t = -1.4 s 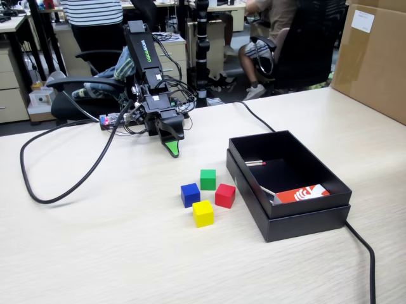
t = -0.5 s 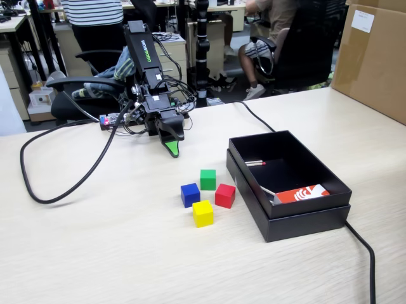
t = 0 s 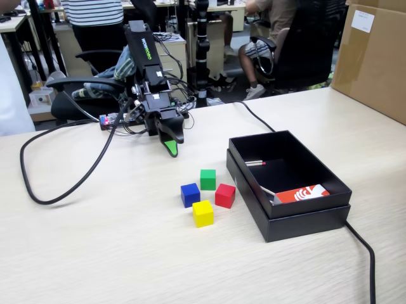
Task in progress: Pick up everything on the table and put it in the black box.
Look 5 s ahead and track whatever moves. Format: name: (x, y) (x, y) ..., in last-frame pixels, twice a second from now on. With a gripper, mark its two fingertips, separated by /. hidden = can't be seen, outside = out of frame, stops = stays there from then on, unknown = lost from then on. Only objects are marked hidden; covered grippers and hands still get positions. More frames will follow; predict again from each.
green cube: (208, 180) (208, 180) (208, 180) (219, 175) (245, 164) (272, 152) (276, 159) (275, 169) stops
blue cube: (190, 195) (190, 195) (190, 195) (190, 195) (190, 195) (190, 195) (190, 195) (190, 195) (190, 194) (189, 191) (228, 154)
black robot gripper: (174, 156)/(181, 143) (186, 163)/(191, 157) (197, 169)/(201, 172) (215, 169)/(219, 177) (240, 162)/(249, 168) (266, 154)/(279, 158) (249, 140)/(265, 140) (208, 138)/(222, 139) (180, 167)/(186, 177) (185, 184)/(187, 196) (222, 159)/(231, 165)

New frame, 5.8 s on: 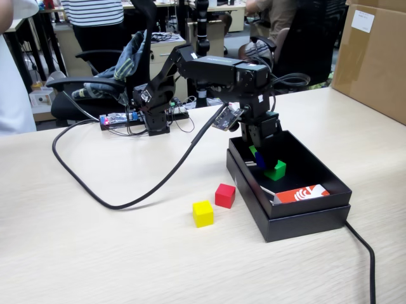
blue cube: (265, 159) (258, 176) stops
yellow cube: (203, 213) (203, 213) (203, 213) (202, 212) (234, 164) (264, 142) (275, 155) stops
red cube: (225, 196) (225, 196) (225, 196) (225, 196) (225, 196) (225, 196) (225, 196) (225, 196) (225, 196) (221, 195) (212, 178)
black robot gripper: (259, 162)/(270, 171) (251, 152)/(262, 153) (211, 178)/(223, 189) (196, 199)/(205, 214) (229, 165)/(241, 172) (257, 144)/(274, 149) (261, 149)/(279, 153) (227, 148)/(248, 151) (212, 179)/(231, 191) (220, 193)/(236, 203) (216, 176)/(227, 184)

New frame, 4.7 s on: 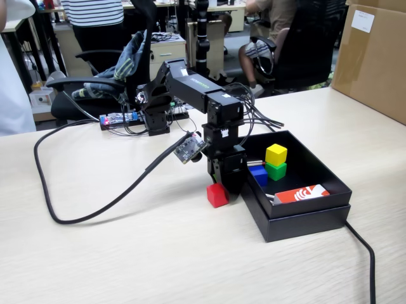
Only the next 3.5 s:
red cube: (218, 195) (209, 167) (243, 161) (257, 161) stops
black robot gripper: (221, 193)/(232, 201) (213, 165)/(224, 174) (246, 158)/(259, 166) (258, 150)/(277, 156) (219, 127)/(237, 124) (183, 131)/(194, 122) (168, 153)/(174, 146) (169, 157)/(171, 153)

